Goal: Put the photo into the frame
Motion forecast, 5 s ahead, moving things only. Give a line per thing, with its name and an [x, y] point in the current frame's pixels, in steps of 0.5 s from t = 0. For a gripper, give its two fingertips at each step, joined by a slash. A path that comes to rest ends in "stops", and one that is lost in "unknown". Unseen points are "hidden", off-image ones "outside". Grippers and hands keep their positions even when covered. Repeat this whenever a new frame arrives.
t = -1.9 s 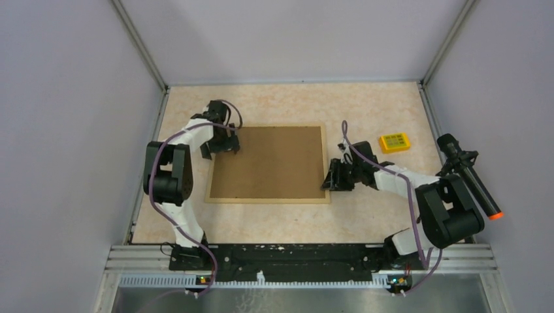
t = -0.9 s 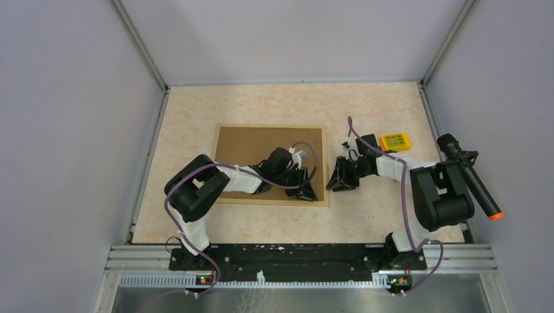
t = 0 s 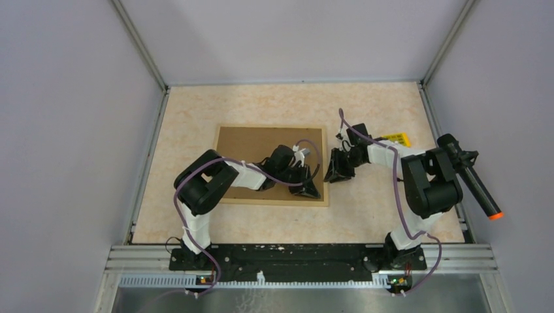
robot's left gripper: [318, 196]/[320, 196] [317, 197]/[319, 196] [317, 197]/[319, 196] [317, 197]/[319, 197] [311, 193]/[315, 192] [312, 162]/[316, 161] [306, 166]/[308, 165] [306, 167]/[308, 166] [305, 167]/[307, 167] [305, 169]/[307, 168] [298, 171]/[305, 170]
robot's right gripper: [325, 180]/[330, 181] [324, 180]/[328, 181] [322, 181]/[327, 182] [320, 180]/[327, 180] [325, 150]/[332, 152] [320, 164]/[323, 166] [324, 160]/[329, 162] [322, 163]/[326, 164] [320, 163]/[325, 164] [319, 164]/[325, 165] [309, 156]/[327, 155]

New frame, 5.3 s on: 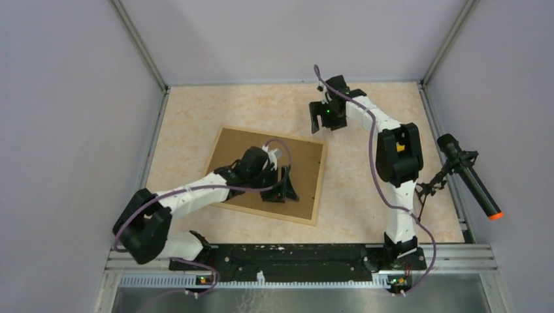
wooden picture frame with brown backing: [266, 173] [265, 172] [273, 170] [276, 168] [289, 158] [305, 150] stops
robot's left gripper: [285, 200]/[298, 198] [267, 228]/[282, 213] [259, 205]/[276, 191] [245, 204]/[266, 195] [241, 173]/[262, 167] [247, 159]/[266, 153] [290, 199]/[301, 195] [296, 200]/[304, 197] [296, 201]/[302, 198] [302, 204]/[307, 201] [303, 205]/[308, 202]
robot's right gripper: [312, 132]/[330, 130] [302, 142]/[313, 139] [323, 155]/[333, 154] [321, 171]/[332, 172] [319, 189]/[330, 190] [323, 190]/[334, 192] [329, 196]/[336, 198] [329, 198]/[333, 200] [331, 196]/[335, 198] stops

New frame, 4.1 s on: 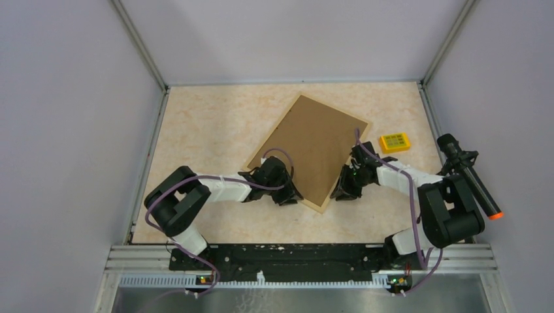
wooden picture frame with brown backing: [309, 150] [309, 149] [308, 149] [308, 148] [306, 146] [305, 145] [300, 149] [296, 152] [295, 152] [292, 153] [290, 154]
robot's left gripper: [296, 201]/[302, 198] [302, 205]/[307, 201] [304, 206]/[308, 203] [303, 206]/[308, 203] [296, 206]/[303, 203] [278, 192]/[290, 191] [292, 182]/[303, 183] [312, 185]/[322, 187] [317, 188]/[325, 189] stops
robot's right gripper: [332, 196]/[336, 198] [330, 192]/[334, 194] [330, 192]/[334, 194] [327, 192]/[332, 194] [314, 186]/[330, 189] [328, 178]/[339, 181] [330, 176]/[334, 176] [331, 176]/[335, 175] [330, 176]/[334, 176] [329, 175]/[332, 176] [327, 174]/[329, 175]

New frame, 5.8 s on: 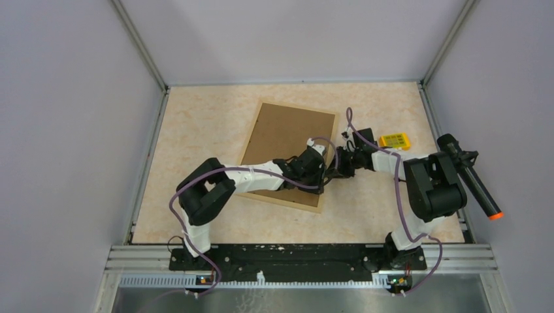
robot's left gripper: [313, 188]/[322, 190] [306, 187]/[318, 191] [306, 186]/[319, 190] [306, 186]/[318, 190] [305, 186]/[319, 190] [305, 186]/[318, 190] [305, 187]/[319, 191] [305, 188]/[318, 192] [304, 188]/[317, 192] [300, 189]/[315, 192] [297, 186]/[315, 191]

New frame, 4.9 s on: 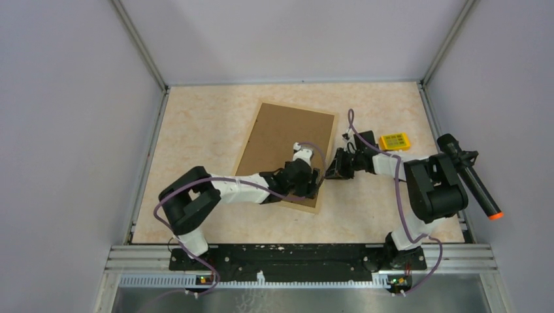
robot's left gripper: [299, 186]/[316, 190] [284, 191]/[298, 193] [285, 211]/[295, 212] [288, 204]/[296, 205] [290, 205]/[297, 206] [290, 206]/[296, 206] [286, 210]/[293, 210] [302, 179]/[308, 180] [296, 179]/[301, 178] stops
robot's right gripper: [324, 177]/[326, 177] [322, 188]/[329, 189] [319, 196]/[322, 196] [318, 195]/[322, 196] [319, 194]/[324, 195] [318, 195]/[323, 196] [319, 166]/[331, 170] [328, 163]/[331, 164] stops

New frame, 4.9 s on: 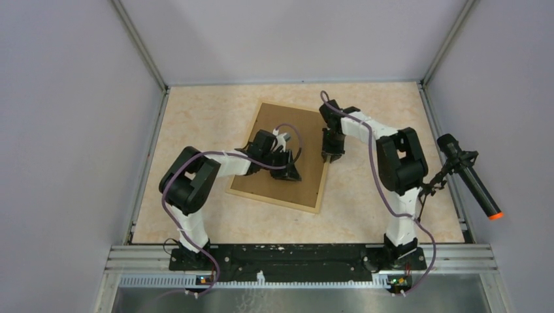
wooden picture frame with brown backing: [287, 155] [287, 155] [284, 159] [275, 173] [274, 174] [274, 174] [274, 174] [274, 174] [274, 174] [272, 173] [269, 171]
robot's left gripper: [295, 179]/[300, 179] [289, 181]/[296, 181] [296, 165]/[306, 165] [303, 159]/[311, 157] [306, 156]/[311, 154] [306, 156]/[311, 154] [306, 156]/[310, 154] [306, 156]/[310, 155] [306, 156]/[310, 155] [302, 154]/[306, 153] [300, 154]/[309, 152]
robot's right gripper: [325, 163]/[330, 164] [322, 160]/[334, 159] [327, 150]/[331, 151] [320, 171]/[328, 174] [328, 155]/[333, 158] [326, 159]/[329, 161] [325, 161]/[329, 163] [326, 161]/[329, 163] [324, 162]/[328, 163] [316, 158]/[323, 160] [318, 150]/[327, 153]

